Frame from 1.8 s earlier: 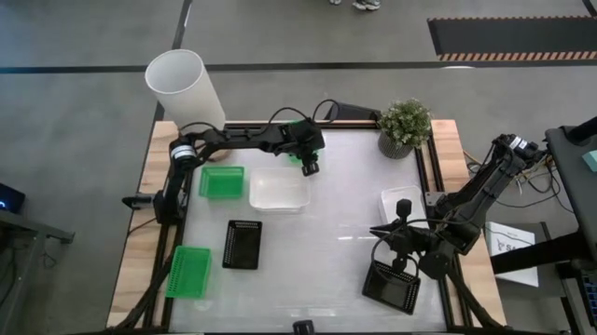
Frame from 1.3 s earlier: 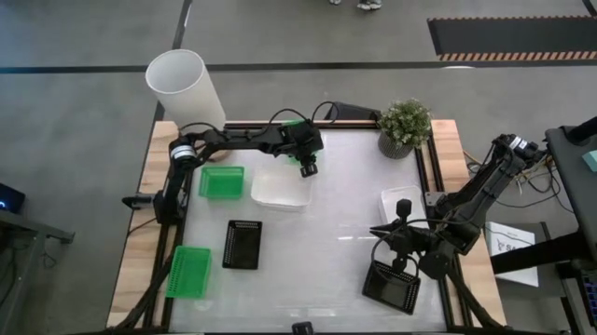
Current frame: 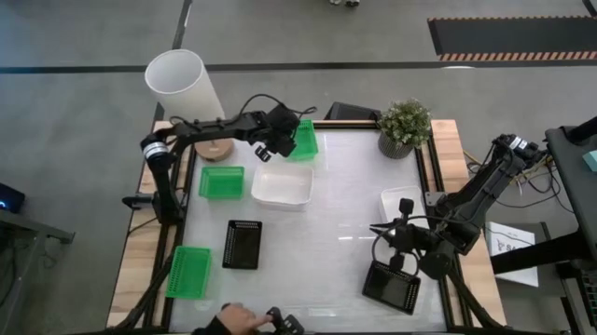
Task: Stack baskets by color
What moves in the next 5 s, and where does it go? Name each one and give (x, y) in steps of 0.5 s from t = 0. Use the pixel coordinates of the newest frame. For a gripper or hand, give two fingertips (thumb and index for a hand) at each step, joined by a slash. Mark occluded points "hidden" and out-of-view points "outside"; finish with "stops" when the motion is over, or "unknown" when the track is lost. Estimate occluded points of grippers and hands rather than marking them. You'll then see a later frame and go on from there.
green plastic basket: (301, 140) (301, 140) (301, 140) (301, 140) (301, 140) (301, 140) (297, 139) (281, 143) (257, 157) (232, 171) (225, 175)
white plastic basket: (282, 186) (290, 182) (290, 182) (298, 196) stops
small black camera: (286, 324) (282, 327) (269, 332) hidden hidden (284, 329) (286, 330) (286, 331) hidden hidden hidden
human hand: (259, 331)/(271, 317) (257, 333)/(268, 322) (239, 333)/(233, 330) outside outside (261, 333)/(273, 327) (263, 333)/(274, 328) (264, 333)/(274, 331) outside outside outside
robot's left gripper: (289, 137)/(284, 143) (288, 135)/(283, 141) (288, 145)/(284, 152) (292, 156)/(287, 162) (283, 142)/(279, 148) (291, 147)/(286, 153) (291, 151)/(289, 154) (293, 149)/(293, 149) (286, 155)/(286, 156) (246, 185)/(246, 185) (236, 189)/(236, 189)

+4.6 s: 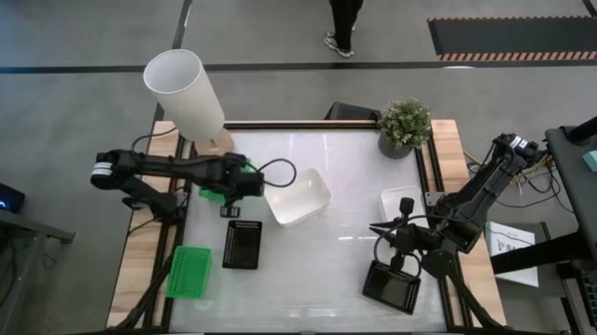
robot's left gripper: (240, 187)/(240, 187) (238, 189)/(238, 189) (237, 190)/(237, 190) (239, 187)/(239, 192) (247, 194)/(249, 199) (240, 224)/(243, 227) (225, 234)/(229, 237) (223, 235)/(227, 238) (222, 234)/(230, 239) (226, 236)/(234, 242) (228, 239)/(237, 245)

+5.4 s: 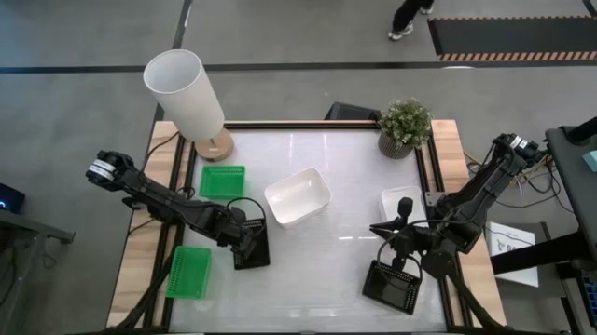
black plastic basket: (251, 244) (256, 252) (271, 249) (302, 229) (321, 216) (325, 216) (328, 215) (332, 221) (348, 237) (375, 260) (387, 276)
robot's left gripper: (234, 241)/(241, 247) (238, 244)/(238, 244) (267, 240)/(267, 240) (299, 222)/(299, 222) (311, 198)/(311, 198) (317, 200)/(317, 200) (320, 201)/(320, 201) (321, 202)/(322, 204) (317, 192)/(320, 208) (300, 180)/(304, 196) (293, 171)/(299, 188)
robot's right gripper: (370, 229)/(370, 228) (370, 231)/(370, 229) (362, 236)/(363, 230) (360, 238)/(361, 224) (341, 227)/(346, 214) (333, 209)/(339, 198) (334, 202)/(339, 192) (338, 196)/(338, 196) (352, 202)/(352, 202) (386, 240)/(386, 240) (413, 263)/(413, 263)

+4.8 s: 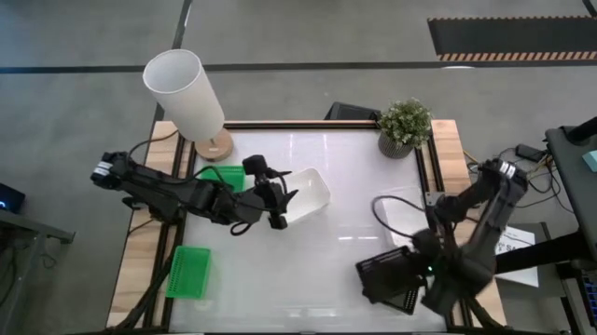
black plastic basket: (386, 274) (389, 278) (390, 281) stops
robot's left gripper: (291, 172)/(297, 188) (295, 173)/(301, 189) (310, 206)/(311, 224) (310, 224)/(310, 241) stops
robot's right gripper: (408, 260)/(408, 260) (410, 262)/(410, 262) (415, 274)/(422, 270) (419, 292)/(427, 286) (408, 276)/(408, 276) (404, 276)/(404, 276) (405, 274)/(408, 271) (404, 277)/(407, 266) (403, 273)/(404, 267) (403, 272)/(403, 272) (402, 275)/(402, 275)

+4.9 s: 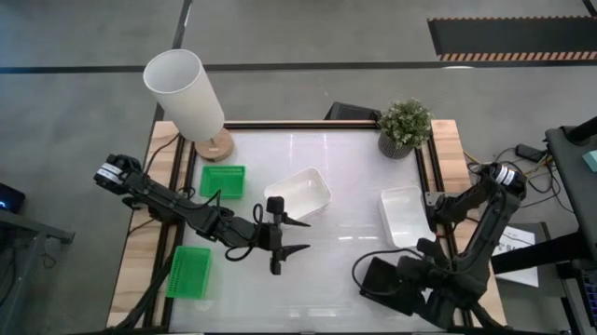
green plastic basket: (188, 272) (188, 272) (188, 272) (188, 272) (188, 272) (188, 272) (188, 272) (188, 272) (188, 272) (190, 270) (232, 225)
robot's left gripper: (310, 227)/(310, 244) (310, 226)/(310, 244) (311, 225)/(311, 243) (311, 223)/(311, 240) (311, 222)/(311, 240) (311, 222)/(311, 240) (273, 232)/(279, 244) (200, 275)/(212, 282) (199, 275)/(211, 281) (206, 278)/(206, 278) (230, 241)/(230, 241)
robot's right gripper: (402, 276)/(402, 276) (404, 277)/(406, 273) (404, 266)/(405, 262) (400, 275)/(400, 275) (400, 274)/(400, 274) (402, 273)/(404, 266) (381, 248)/(383, 241) (372, 229)/(373, 223) stops

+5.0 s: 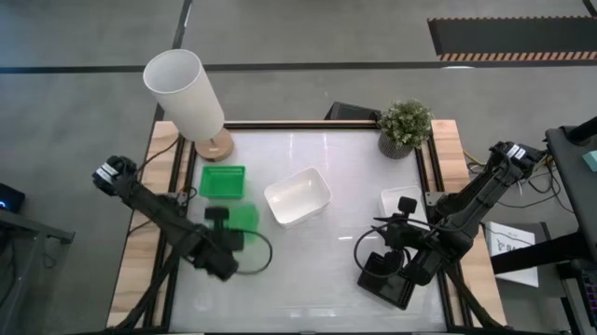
green plastic basket: (232, 225) (225, 194) (221, 176) (222, 179) stops
robot's left gripper: (230, 241)/(230, 241) (223, 185)/(223, 185) (218, 189)/(218, 189) (219, 186)/(219, 191) (273, 206)/(274, 212) (291, 230)/(291, 237) (292, 227)/(292, 234) (295, 225)/(295, 232) stops
robot's right gripper: (371, 227)/(373, 221) (371, 227)/(373, 221) (371, 227)/(373, 221) (371, 226)/(373, 220) (370, 218)/(372, 213) (371, 215)/(372, 212) (371, 213)/(372, 211) (370, 212)/(371, 209) (370, 239)/(371, 229) (386, 235)/(390, 228) (406, 233)/(407, 224)

